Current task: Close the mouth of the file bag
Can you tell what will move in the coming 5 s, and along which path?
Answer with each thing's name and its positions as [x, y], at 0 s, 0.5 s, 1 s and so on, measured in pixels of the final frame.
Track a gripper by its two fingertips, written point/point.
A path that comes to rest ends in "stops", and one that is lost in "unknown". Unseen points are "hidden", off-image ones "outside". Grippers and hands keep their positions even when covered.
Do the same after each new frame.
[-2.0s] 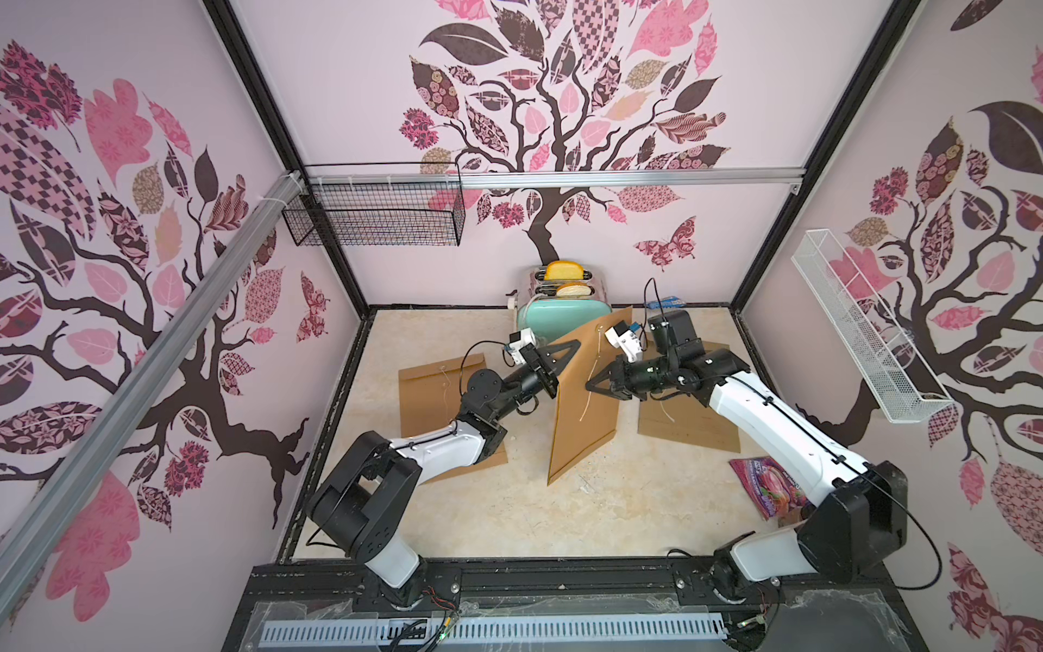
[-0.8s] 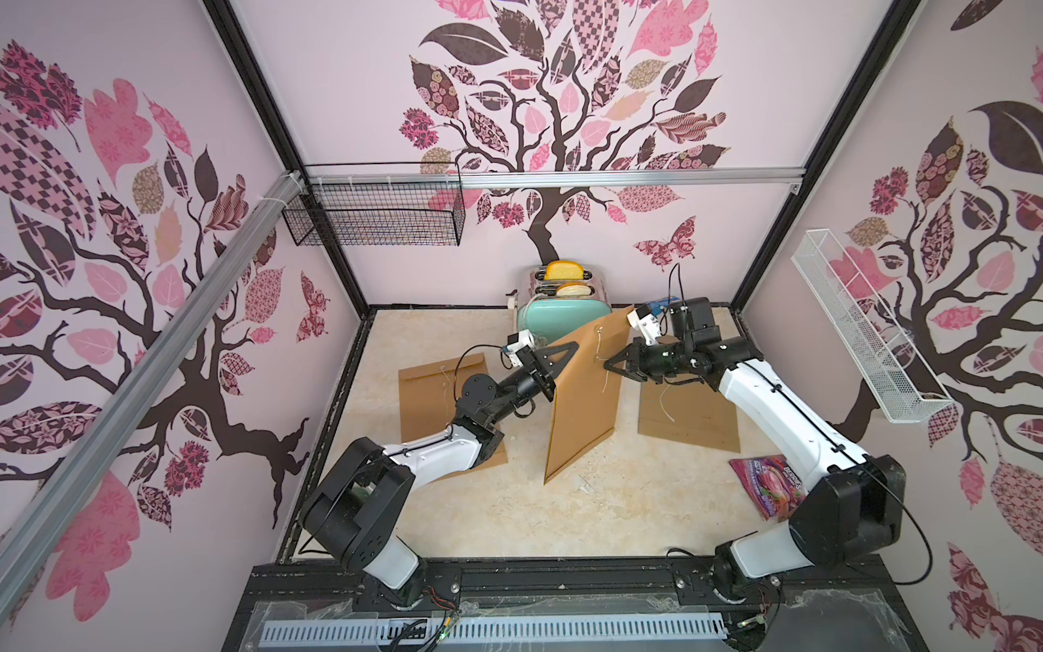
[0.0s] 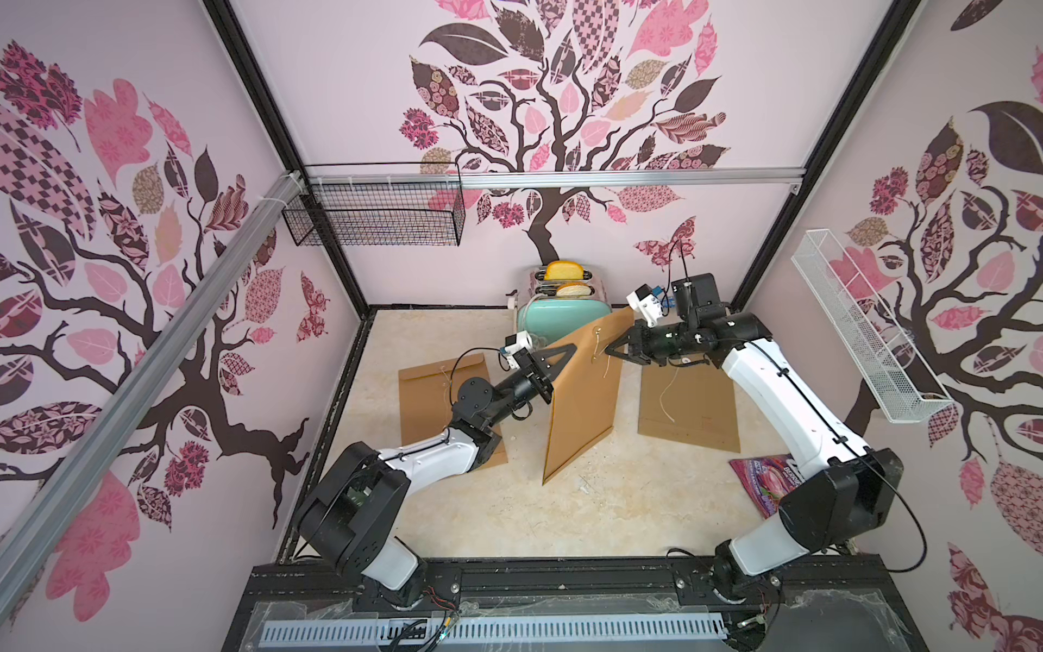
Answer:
brown paper file bag with string: [583, 393] [588, 398] [588, 401] [588, 402] [591, 403] [591, 405] [590, 407] [588, 409] [588, 411] [588, 443] [585, 446]
robot's left gripper: [576, 349]/[576, 349] [577, 351]/[577, 351] [579, 353]/[579, 353] [580, 355]/[580, 354] [580, 355]/[580, 354] [583, 353]/[583, 353] [582, 352]/[582, 352] [584, 354]/[583, 354] [567, 355]/[567, 354] [552, 382]/[552, 382] [550, 397]/[550, 396]
robot's right gripper: [607, 350]/[607, 350] [608, 348]/[608, 349] [600, 354]/[601, 354] [599, 362]/[599, 363] [601, 364]/[601, 364] [592, 376]/[593, 376] [590, 388]/[591, 388] [596, 387]/[597, 387] [600, 408]/[606, 412] [615, 410]/[623, 413] [618, 426]/[629, 430]

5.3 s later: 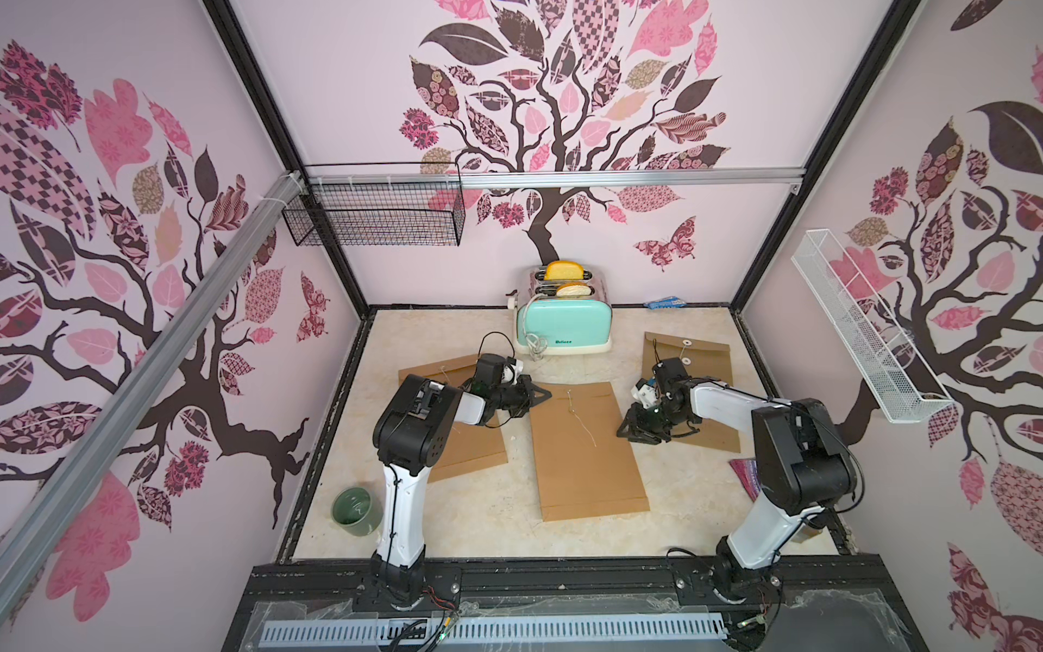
robot's left gripper: [549, 395]/[549, 394] [539, 395]/[550, 382] [520, 392]/[544, 376] [496, 375]/[524, 360] [406, 384]/[430, 359] [384, 397]/[405, 371] [394, 400]/[411, 377] [405, 410]/[421, 387] [410, 418]/[425, 395] [385, 385]/[399, 361] [393, 392]/[406, 367]
robot's right gripper: [618, 434]/[629, 438] [617, 434]/[628, 439] [616, 434]/[627, 439] [611, 413]/[622, 417] [531, 413]/[543, 414] [501, 436]/[513, 436] [491, 442]/[503, 443] [494, 449]/[505, 450] [501, 454]/[512, 454] [495, 429]/[507, 428] [497, 416]/[510, 416]

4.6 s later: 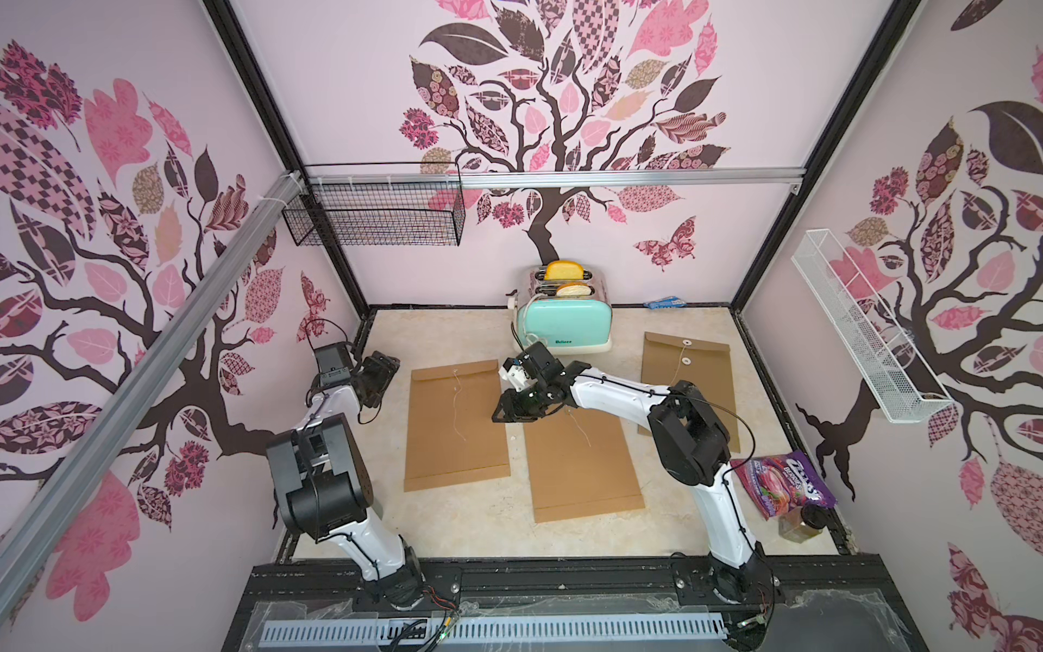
robot's left gripper: [384, 384]/[397, 359] [396, 396]/[408, 371] [410, 406]/[421, 382] [411, 404]/[422, 380] [417, 403]/[428, 380] [386, 384]/[397, 358] [399, 398]/[411, 370] [391, 387]/[402, 361] [395, 384]/[407, 361] [406, 397]/[418, 379] [409, 400]/[418, 385]
robot's right gripper: [493, 419]/[505, 419] [496, 416]/[509, 417] [482, 416]/[493, 420] [485, 417]/[489, 419] [489, 416]/[489, 417] [491, 408]/[491, 408] [492, 401]/[492, 401] [498, 412]/[499, 412] stops

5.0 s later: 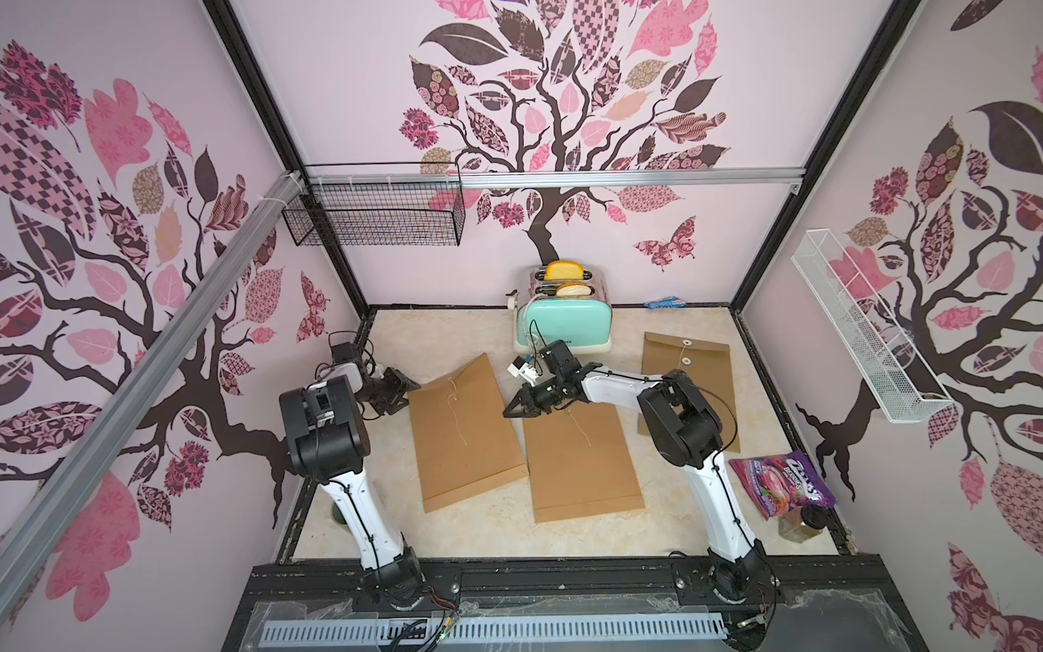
brown paper file bag with string: [464, 432] [466, 432] [464, 429] [466, 429] [475, 421] [477, 416] [482, 411] [489, 405] [491, 401] stops
robot's left gripper: [409, 400]/[418, 385] [413, 398]/[419, 388] [414, 394]/[416, 391] [415, 395]/[415, 394] [417, 380]/[417, 379] [422, 362]/[422, 362] [432, 355]/[433, 355] [446, 348]/[446, 348] [452, 348]/[452, 348] [458, 349]/[458, 349] [465, 354]/[465, 354]
robot's right gripper: [503, 415]/[504, 415] [503, 415]/[504, 415] [501, 412]/[503, 412] [502, 411]/[505, 412] [515, 392]/[522, 394] [525, 369]/[535, 370] [523, 316]/[536, 314] [518, 316]/[530, 317] [525, 302]/[532, 306] stops

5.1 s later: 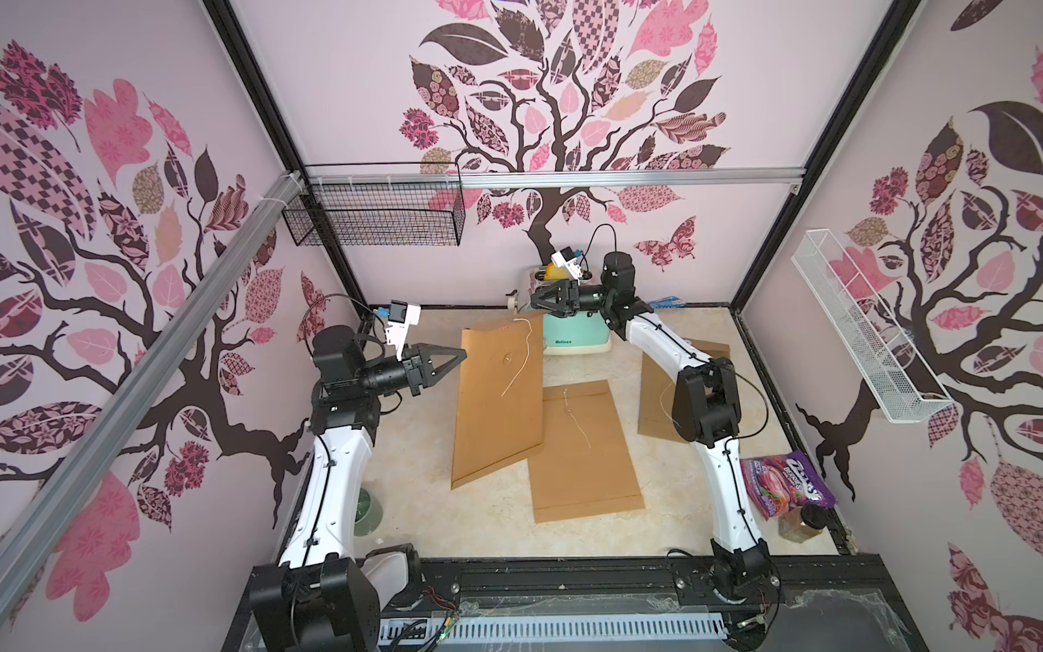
brown paper file bag with string: [499, 399] [500, 400] [500, 398] [500, 396] [507, 375] [512, 372] [509, 370] [506, 368] [505, 371] stops
robot's left gripper: [465, 354]/[465, 354] [465, 354]/[465, 355] [461, 352]/[461, 352] [456, 349]/[456, 349] [433, 348]/[440, 345] [430, 308]/[445, 310] [452, 323]/[463, 330] [456, 326]/[462, 333] [458, 335]/[462, 339] stops
robot's right gripper: [531, 298]/[531, 303] [536, 312]/[532, 320] [537, 314]/[535, 318] [538, 317]/[537, 319] [541, 309]/[541, 310] [544, 311]/[544, 312] [551, 305]/[551, 306] [542, 309]/[542, 309] [542, 305]/[542, 305] [542, 307]/[542, 307] [558, 302]/[553, 309]

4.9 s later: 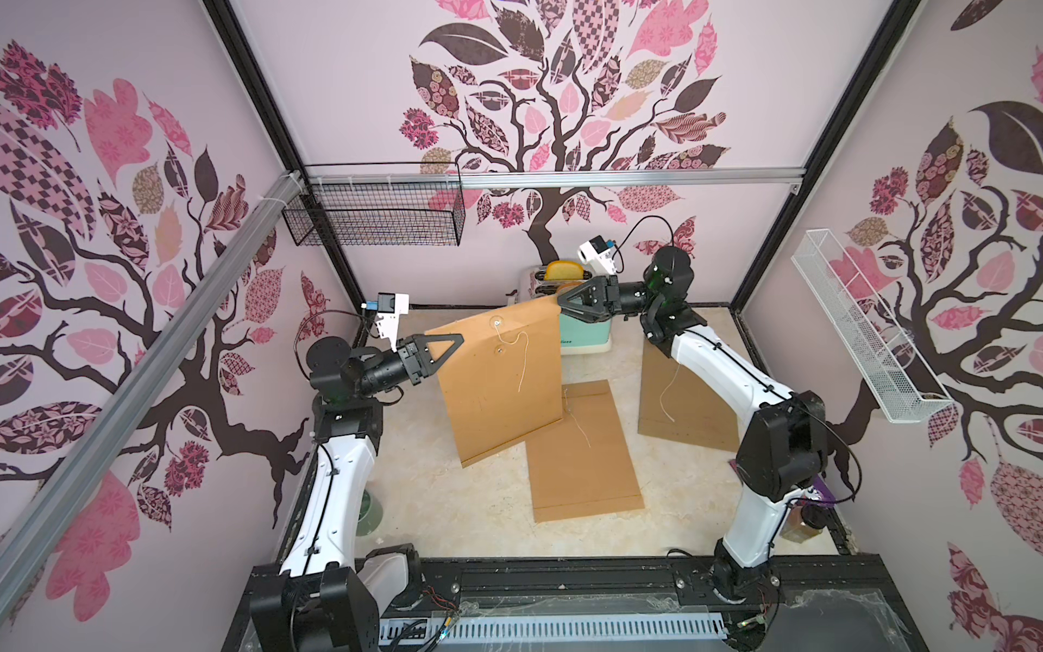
brown paper file bag with string: [502, 377] [497, 375] [479, 375] [484, 380] [490, 384] [494, 385] [498, 383] [501, 380] [503, 377] stops
robot's right gripper: [557, 301]/[552, 307] [559, 301]/[558, 306] [567, 329]/[577, 320] [545, 360]/[553, 335] [515, 348]/[518, 322] [513, 360]/[514, 331] [518, 374]/[516, 348] [523, 388]/[519, 364] [522, 389]/[518, 370] [524, 394]/[521, 378] [525, 398]/[522, 384]

